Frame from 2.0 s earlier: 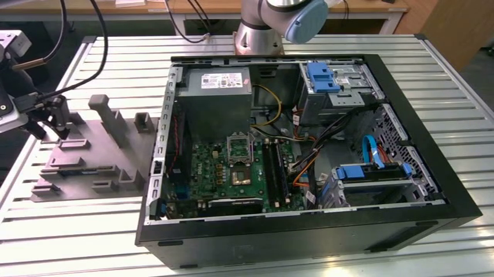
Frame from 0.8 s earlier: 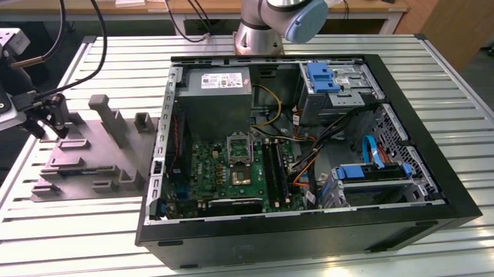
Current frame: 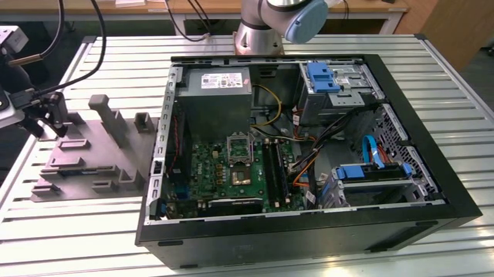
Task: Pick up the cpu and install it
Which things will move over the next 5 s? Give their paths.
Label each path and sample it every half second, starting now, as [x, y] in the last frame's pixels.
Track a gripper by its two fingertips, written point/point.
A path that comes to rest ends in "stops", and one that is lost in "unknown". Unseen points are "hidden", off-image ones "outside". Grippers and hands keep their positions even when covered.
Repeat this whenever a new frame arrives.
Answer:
small square CPU chip: [48, 138] [47, 138] [46, 137] [45, 136] [44, 136] [43, 134] [42, 133] [42, 133] [41, 133] stops
gripper: [64, 138]/[44, 138] [63, 136]/[43, 137] [62, 135]/[42, 136] [62, 135]/[42, 136] [61, 134]/[41, 135] [60, 133]/[40, 134] [59, 132]/[39, 132] [59, 132]/[38, 132] [58, 131]/[38, 132] [57, 130]/[37, 131] [55, 128]/[35, 129]

